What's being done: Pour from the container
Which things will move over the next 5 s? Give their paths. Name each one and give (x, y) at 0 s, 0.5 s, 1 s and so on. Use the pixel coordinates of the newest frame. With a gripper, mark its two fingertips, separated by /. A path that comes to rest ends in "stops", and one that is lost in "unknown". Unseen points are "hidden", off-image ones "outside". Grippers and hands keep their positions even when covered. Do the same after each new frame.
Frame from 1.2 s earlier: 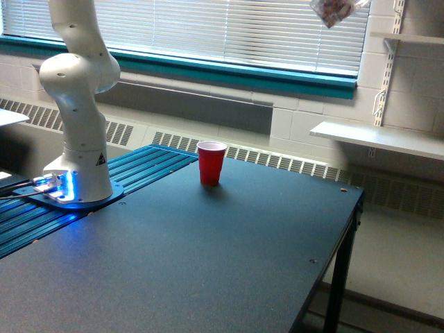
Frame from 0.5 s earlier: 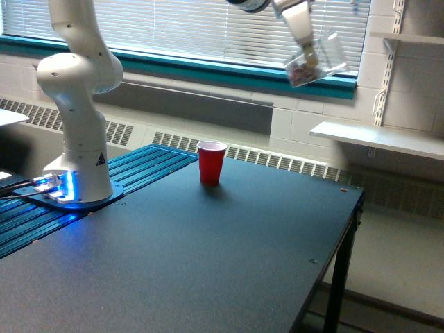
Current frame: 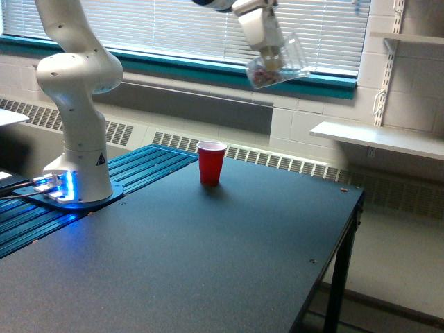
clear plastic cup: (278, 65) (260, 68) (243, 74) (228, 83) (214, 91) (202, 97) (194, 102) (191, 111) (189, 120) (188, 123) (192, 123)
small colorful beads: (264, 76) (247, 78) (230, 83) (215, 91) (202, 97) (192, 102) (185, 107) (183, 114) (182, 123) (185, 128) (202, 135)
gripper: (275, 69)/(275, 69) (256, 72)/(257, 71) (240, 82)/(241, 81) (226, 87)/(227, 87) (214, 96)/(214, 95) (202, 100)/(202, 99) (194, 104)/(195, 103) (190, 116)/(190, 114) (190, 122)/(190, 121) (187, 126)/(188, 125) (192, 126)/(192, 125)

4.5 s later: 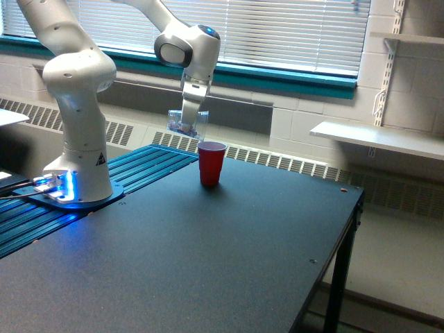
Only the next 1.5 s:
small colorful beads: (185, 128) (202, 135) (213, 139) hidden
red plastic cup: (211, 163) (214, 164) (219, 165) (224, 166)
gripper: (187, 126)/(188, 125) (192, 126)/(192, 125) (195, 125)/(195, 124) (196, 124)/(196, 123)

